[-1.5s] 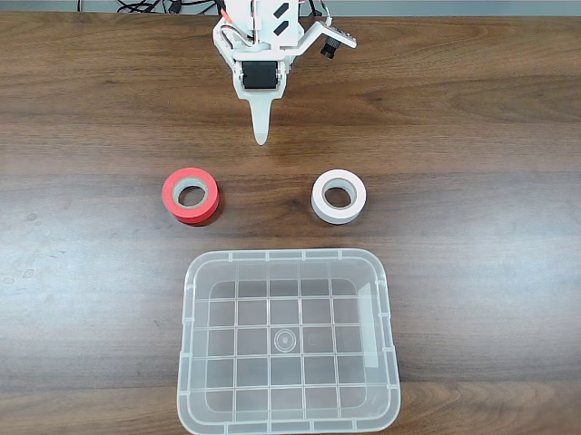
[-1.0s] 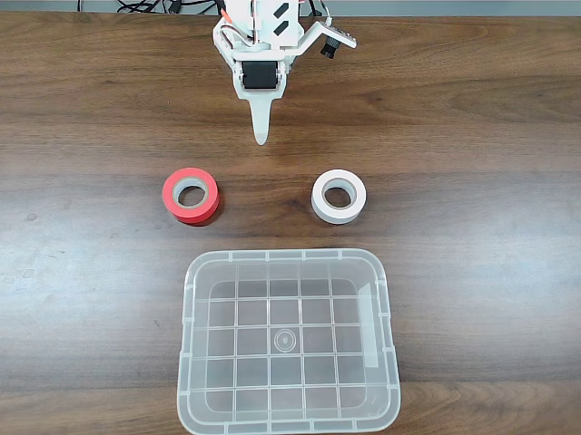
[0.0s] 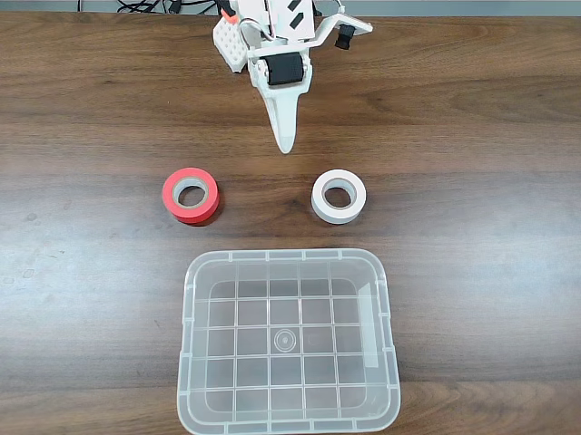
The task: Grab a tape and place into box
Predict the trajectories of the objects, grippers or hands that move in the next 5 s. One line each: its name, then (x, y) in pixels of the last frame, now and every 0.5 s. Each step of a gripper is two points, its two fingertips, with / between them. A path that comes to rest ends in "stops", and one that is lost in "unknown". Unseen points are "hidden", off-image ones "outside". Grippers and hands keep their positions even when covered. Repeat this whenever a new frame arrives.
white tape roll: (339, 197) (339, 197) (339, 197) (339, 197) (339, 197) (339, 197) (339, 192) (329, 182) (312, 176) (302, 272) (294, 330)
gripper: (287, 156)/(287, 156) (309, 145)/(309, 145) (317, 161)/(317, 161) (319, 185)/(320, 186) (323, 169)/(336, 184) (322, 178)/(337, 192) (324, 180)/(328, 184) (315, 169)/(319, 173) (293, 150)/(297, 154) (289, 259)/(293, 265) (283, 305)/(286, 312)

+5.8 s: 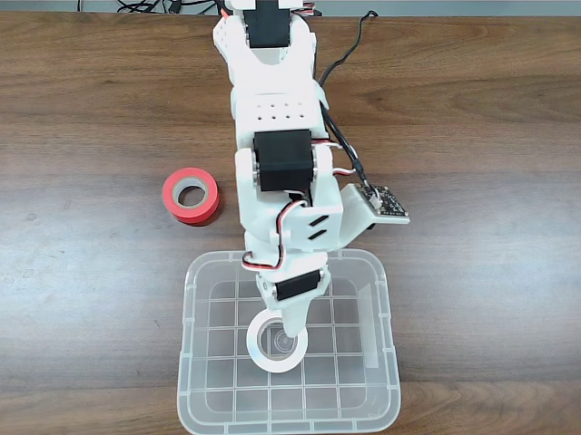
gripper: (279, 306)/(288, 325) (272, 226)/(273, 226) (281, 91)/(281, 91) (274, 115)/(274, 115) (271, 146)/(271, 146) stops

